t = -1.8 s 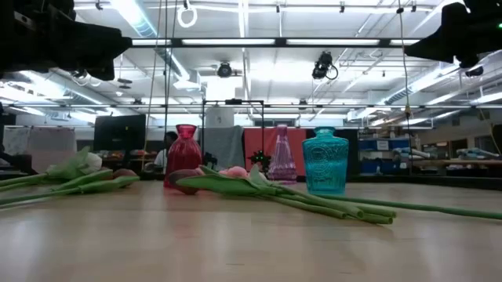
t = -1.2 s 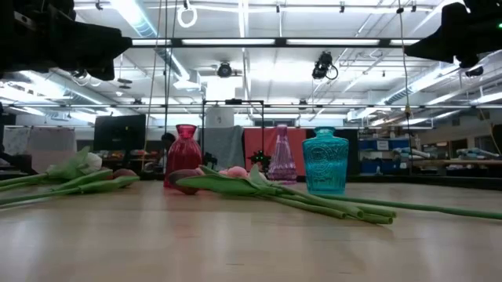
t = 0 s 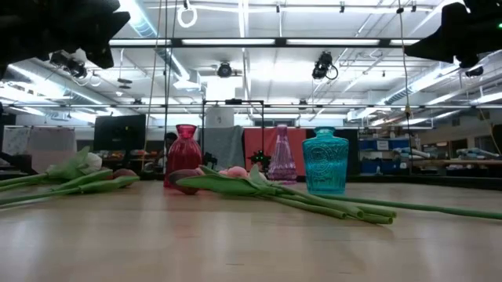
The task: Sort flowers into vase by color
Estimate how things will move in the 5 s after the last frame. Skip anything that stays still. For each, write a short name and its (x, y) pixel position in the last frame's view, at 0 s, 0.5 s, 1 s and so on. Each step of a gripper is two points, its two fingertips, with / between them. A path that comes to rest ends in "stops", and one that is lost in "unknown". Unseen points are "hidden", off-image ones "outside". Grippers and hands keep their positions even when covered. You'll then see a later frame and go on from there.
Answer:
white tulip: (49, 175) (49, 175) (49, 175) (49, 175) (49, 175) (49, 175) (67, 143) (90, 102) (119, 70) (257, 44) (278, 56)
robot's left gripper: (129, 15)/(119, 4) (145, 47)/(138, 33) (150, 94)/(151, 79) (87, 122)/(98, 113) (8, 162)/(27, 164) (36, 176)/(56, 181) (44, 182)/(47, 183) (55, 125)/(56, 125) (157, 56)/(157, 56) (281, 29)/(281, 29) (290, 46)/(290, 46)
robot's right gripper: (404, 51)/(407, 53) (404, 51)/(407, 52) (407, 10)/(407, 16) outside outside outside outside/(380, 0) outside/(379, 2) (375, 13)/(375, 15) (356, 36)/(356, 37) (359, 38)/(360, 38)

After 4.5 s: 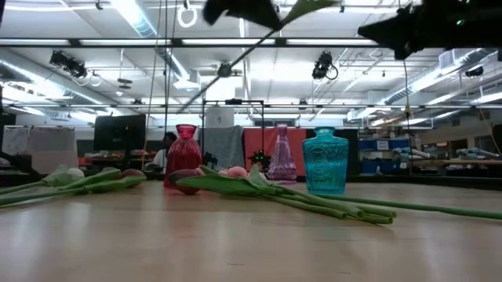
white tulip: (257, 44) (278, 56) (285, 68) (271, 47) (273, 58) (277, 91) (275, 104) stops
robot's left gripper: (281, 29)/(281, 29) (290, 46)/(290, 46) (289, 64)/(289, 64) (262, 30)/(262, 30) (276, 48)/(276, 48) (283, 85)/(284, 84) (265, 99)/(272, 95) (238, 97)/(244, 95) (160, 96)/(172, 76) (31, 150)/(58, 149) (29, 197)/(54, 196)
robot's right gripper: (356, 36)/(356, 37) (359, 38)/(360, 38) (347, 67)/(347, 67) (349, 63)/(349, 63) (345, 74)/(345, 74) (342, 82)/(342, 82) (344, 86)/(344, 86) (345, 84)/(345, 84) (342, 77)/(342, 77) (341, 70)/(341, 70) (341, 70)/(341, 70)

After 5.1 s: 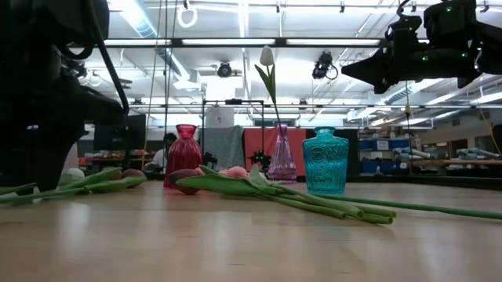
white tulip: (36, 185) (69, 125) (171, 59) (199, 55) (226, 52) (254, 49) (257, 60) (260, 72) (265, 77) (271, 77) (278, 77)
red tulip: (66, 188) (82, 193) stops
red tulip: (73, 191) (86, 193) stops
robot's left gripper: (32, 197)/(52, 196) (76, 124)/(77, 124) (202, 51)/(202, 50) (254, 71)/(255, 71) (274, 40)/(274, 40) (264, 31)/(264, 30) (243, 52)/(243, 52) (261, 69)/(261, 69) (268, 56)/(268, 56) (279, 53)/(279, 53) (284, 60)/(284, 59)
robot's right gripper: (341, 70)/(341, 70) (341, 72)/(341, 73) (341, 65)/(341, 65) (343, 74)/(343, 74) (350, 80)/(350, 81) (351, 74)/(351, 74) (350, 79)/(350, 79) stops

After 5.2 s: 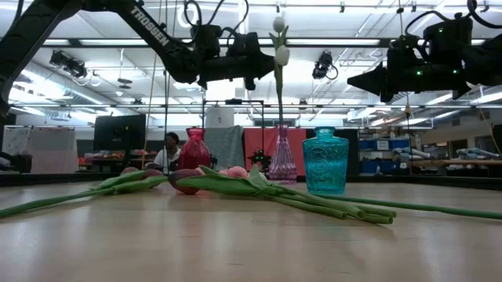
white tulip: (280, 104) (282, 104) (284, 103) (287, 106) (290, 109) stops
white tulip: (280, 77) (280, 77) (281, 77) (282, 86) (284, 99) (285, 103) stops
robot's left gripper: (284, 60)/(284, 60) (279, 53)/(279, 52) (284, 63)/(284, 63) (286, 84)/(287, 81) (271, 93)/(272, 89) (245, 113)/(248, 111) (238, 115)/(241, 110) (189, 112)/(206, 103) (102, 152)/(120, 153) (80, 189)/(94, 191) (92, 197)/(106, 198)
robot's right gripper: (347, 81)/(347, 81) (347, 81)/(347, 81) (347, 81)/(347, 81) (347, 81)/(347, 81) (347, 80)/(347, 81) (347, 81)/(347, 81) (347, 86)/(347, 86) (342, 83)/(342, 83) (338, 71)/(338, 72) stops

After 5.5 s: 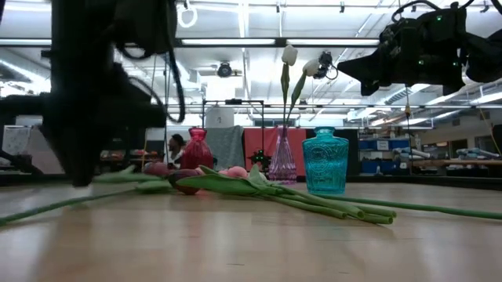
red tulip: (86, 179) (96, 142) (136, 101) (188, 65) (236, 47) (223, 58) (214, 68) (209, 81) (206, 97) (200, 102) (196, 110)
robot's left gripper: (83, 187)/(84, 187) (96, 144)/(96, 144) (174, 102)/(174, 101) (210, 48)/(210, 48) (243, 40)/(243, 40) (229, 53)/(229, 53) (217, 63)/(217, 63) (208, 84)/(210, 84) (201, 96)/(208, 94) (190, 114)/(198, 109) (169, 170)/(177, 166)

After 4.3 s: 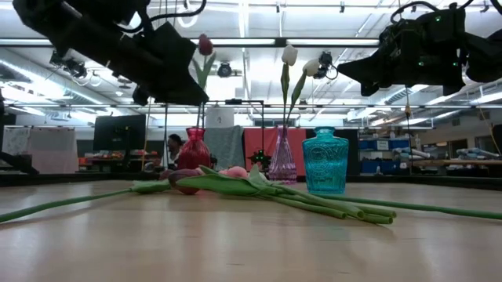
red tulip: (202, 99) (197, 107) (195, 111) stops
red tulip: (97, 197) (97, 197) (97, 197) (97, 197) (116, 162) (146, 103) (198, 75) (208, 57) (210, 47) (208, 62) (208, 88)
robot's left gripper: (201, 103)/(209, 99) (167, 149)/(177, 142) (158, 170)/(165, 170) (158, 185)/(169, 185) (160, 177)/(161, 177) (209, 75)/(209, 75) (253, 31)/(253, 31) (225, 5)/(225, 5) outside (229, 17)/(229, 17) (199, 47)/(207, 47)

